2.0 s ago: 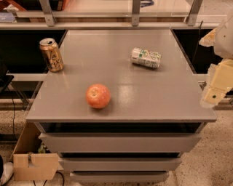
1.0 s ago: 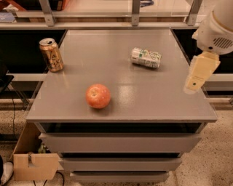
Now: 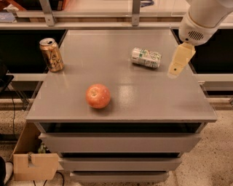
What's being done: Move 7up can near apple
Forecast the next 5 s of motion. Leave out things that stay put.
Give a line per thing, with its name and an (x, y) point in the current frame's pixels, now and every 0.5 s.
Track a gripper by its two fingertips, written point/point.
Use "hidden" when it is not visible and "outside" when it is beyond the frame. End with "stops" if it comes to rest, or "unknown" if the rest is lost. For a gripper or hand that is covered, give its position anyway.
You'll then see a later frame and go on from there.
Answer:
robot gripper with cream fingers: (171, 76)/(179, 32) (163, 74)/(170, 34) (154, 72)/(161, 36) (147, 71)/(153, 39) (144, 73)/(150, 43) (144, 71)/(149, 50) (145, 69)/(149, 54) (145, 66)/(147, 51) (148, 65)/(147, 50) (150, 65)/(146, 49) (154, 67)/(148, 50)

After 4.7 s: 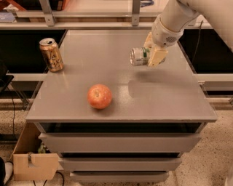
white and green 7up can: (147, 56) (150, 59) (155, 63) (160, 69) (161, 77) (159, 85) (153, 90) (146, 93) (142, 94) (138, 95) (137, 95)
robot gripper with cream fingers: (151, 65)/(146, 49) (155, 68)/(149, 51) (159, 73)/(153, 55) (164, 79)/(157, 61) (165, 88)/(158, 68) (163, 97)/(156, 76) (157, 101)/(149, 81) (150, 104)/(143, 84) (146, 105)/(139, 85) (143, 105)/(135, 85) (142, 105)/(134, 85)

